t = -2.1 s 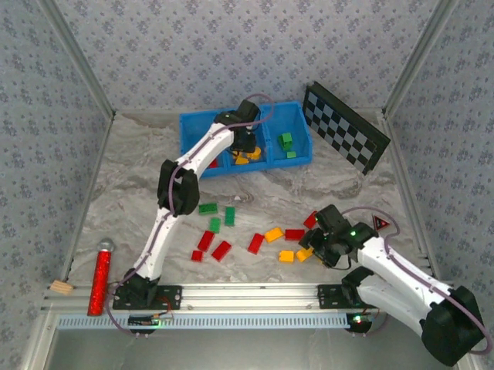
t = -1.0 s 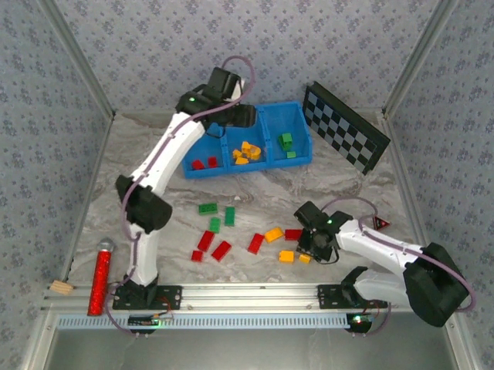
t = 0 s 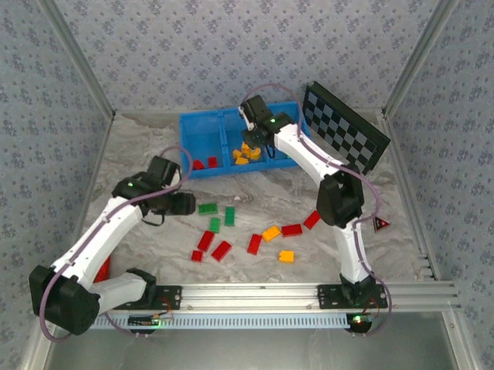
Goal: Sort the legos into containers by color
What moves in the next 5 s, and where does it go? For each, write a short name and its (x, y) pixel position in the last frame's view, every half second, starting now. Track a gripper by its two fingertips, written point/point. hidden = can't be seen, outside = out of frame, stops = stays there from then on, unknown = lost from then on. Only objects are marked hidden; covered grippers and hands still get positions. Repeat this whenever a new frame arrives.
long red lego: (206, 240) (206, 240) (206, 241) (205, 234) (204, 201) (204, 167) (204, 141) (206, 145) stops
robot's left gripper: (172, 207)/(190, 206) (192, 231)/(209, 234) (197, 238)/(214, 242) (203, 240)/(211, 242) (202, 189)/(210, 189) (198, 138)/(206, 138) (201, 139)/(208, 139) (200, 142)/(211, 143) (198, 133)/(211, 134) (167, 151)/(185, 151) (172, 224)/(190, 223)
robot's right gripper: (252, 139)/(259, 136) (249, 142)/(256, 139) (246, 139)/(256, 134) (247, 136)/(260, 129) (280, 189)/(298, 184) (279, 236)/(302, 234) (275, 248)/(298, 249) (279, 257)/(298, 257) (283, 256)/(294, 256) (270, 183)/(280, 182) (251, 149)/(259, 146)

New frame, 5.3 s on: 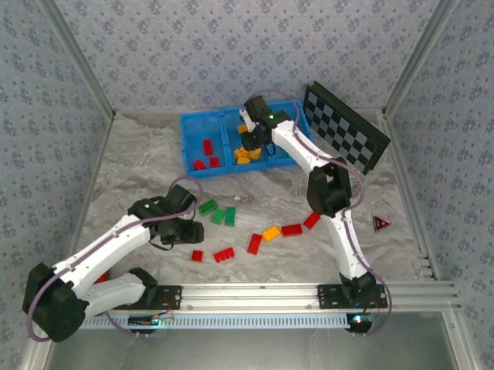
small red lego: (197, 256) (197, 256) (195, 257) (185, 188) (195, 144) (203, 138) hidden hidden (208, 143) hidden hidden
robot's left gripper: (180, 239)/(198, 237) (188, 249)/(207, 248) (189, 257)/(201, 257) (188, 209)/(196, 206) (196, 122)/(203, 120) (199, 142)/(205, 140) (200, 144)/(211, 141) (201, 141)/(212, 138) (201, 123)/(214, 118) (172, 123)/(191, 120) (158, 167)/(178, 166)
robot's right gripper: (248, 145)/(256, 142) (244, 146)/(257, 141) (240, 139)/(254, 134) (264, 157)/(280, 152) (280, 210)/(299, 210) (282, 228)/(303, 228) (282, 234)/(303, 233) (285, 234)/(303, 233) (281, 214)/(297, 212) (249, 151)/(263, 145) (213, 141)/(223, 130)

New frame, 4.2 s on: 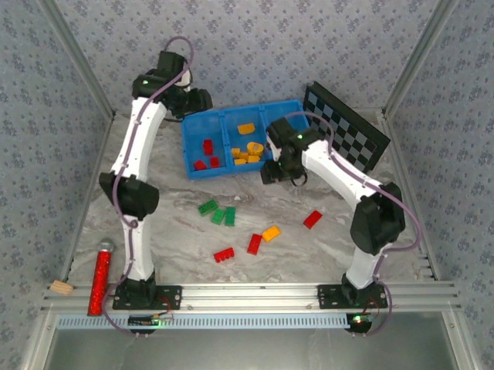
robot's left gripper: (192, 112)/(207, 107) (165, 147)/(184, 145) (156, 172)/(176, 171) (154, 178)/(174, 176) (169, 201)/(188, 203) (207, 224)/(223, 238) (220, 241)/(232, 256) (219, 254)/(225, 260) (216, 228)/(221, 230) (197, 141)/(203, 141) (205, 131)/(210, 130)
robot's right gripper: (269, 181)/(284, 178) (233, 137)/(246, 130) (204, 150)/(212, 138) (205, 159)/(213, 145) (199, 158)/(208, 141) (218, 134)/(231, 116) (294, 146)/(317, 133) (321, 163)/(347, 156) (330, 159)/(357, 155) (327, 164)/(353, 161) (325, 170)/(350, 169)

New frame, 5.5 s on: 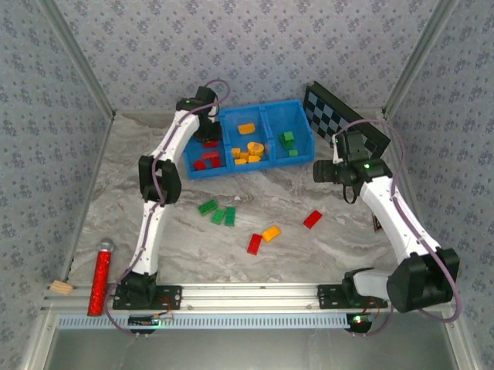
robot's left gripper: (212, 141)/(217, 141) (206, 140)/(217, 139) (240, 134)/(252, 140) (305, 191)/(316, 204) (307, 202)/(319, 215) (303, 210)/(316, 223) (305, 218)/(314, 226) (296, 218)/(301, 221) (214, 127)/(220, 127) (207, 141)/(213, 140) (210, 140)/(219, 138)
robot's right gripper: (320, 171)/(345, 171) (315, 169)/(339, 168) (324, 162)/(348, 165) (355, 176)/(381, 192) (352, 192)/(377, 210) (354, 195)/(379, 213) (353, 196)/(378, 215) (353, 195)/(378, 214) (347, 187)/(370, 204) (321, 181)/(346, 190) (317, 181)/(343, 188)

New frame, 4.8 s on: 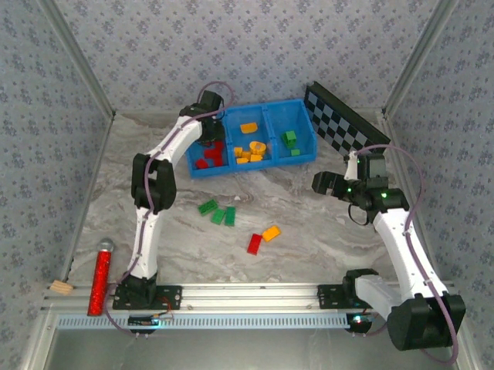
long red lego: (255, 244) (255, 244) (255, 244) (255, 244) (255, 244) (255, 244) (255, 244) (245, 233) hidden hidden (212, 150)
robot's left gripper: (210, 139)/(218, 138) (209, 149)/(219, 147) (205, 146)/(217, 144) (221, 179)/(239, 182) (241, 230)/(260, 238) (245, 243)/(262, 250) (249, 249)/(257, 252) (238, 235)/(246, 236) (212, 156)/(219, 156) (210, 145)/(216, 145) (208, 148)/(219, 148)
robot's right gripper: (317, 181)/(342, 188) (316, 181)/(342, 187) (314, 182)/(339, 187) (310, 176)/(336, 179) (306, 178)/(332, 180) (306, 181)/(333, 183) (304, 179)/(331, 181) (301, 178)/(328, 179) (291, 178)/(317, 179) (272, 198)/(296, 206) (266, 219)/(288, 233)

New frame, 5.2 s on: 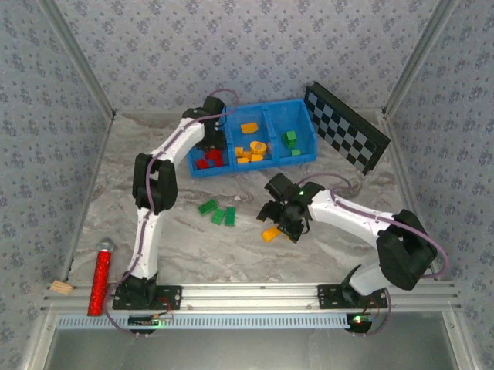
blue three-compartment bin: (250, 138) (250, 138) (250, 138) (250, 138) (250, 138) (250, 138) (242, 138) (232, 137) stops
long yellow lego: (249, 128) (249, 128) (249, 128) (249, 128) (249, 128) (249, 128) (241, 128) (233, 127) hidden hidden hidden
square yellow lego: (256, 158) (256, 158) (256, 158) (256, 158) (256, 158) (256, 158) (248, 158) (239, 157) stops
long red lego: hidden (206, 139) (206, 139) (206, 139) (206, 139) (206, 139) (199, 138) (190, 137) stops
small red lego: hidden (206, 135) (206, 135) (206, 135) (206, 135) (206, 135) (199, 134) (190, 133) stops
long red lego: hidden (218, 143) (218, 143) (218, 143) (218, 143) (218, 143) (210, 142) (201, 141) stops
long red lego: (212, 154) (212, 154) (212, 154) (212, 154) (212, 154) (212, 154) (204, 153) (195, 153) stops
long red lego: hidden (215, 140) (215, 140) (215, 140) (215, 140) (215, 140) (207, 140) (198, 139) stops
long red lego: (212, 150) (212, 150) (211, 150) (211, 150) (211, 150) (211, 150) (203, 150) (194, 150) stops
robot's left gripper: (207, 147)/(219, 147) (203, 128)/(217, 127) (187, 120)/(202, 119) (170, 123)/(186, 122) (148, 141)/(169, 142) (146, 159)/(168, 158) (146, 178)/(169, 176) (148, 181)/(171, 179) (151, 183)/(173, 181) (153, 181)/(176, 180) (152, 173)/(178, 172)
robot's right gripper: (264, 221)/(285, 236) (263, 228)/(283, 241) (269, 235)/(280, 242) (265, 224)/(273, 225) (267, 172)/(274, 170) (278, 137)/(285, 135) (264, 129)/(271, 126) (250, 127)/(256, 123) (228, 119)/(234, 114) (229, 141)/(234, 136) (229, 152)/(239, 144)

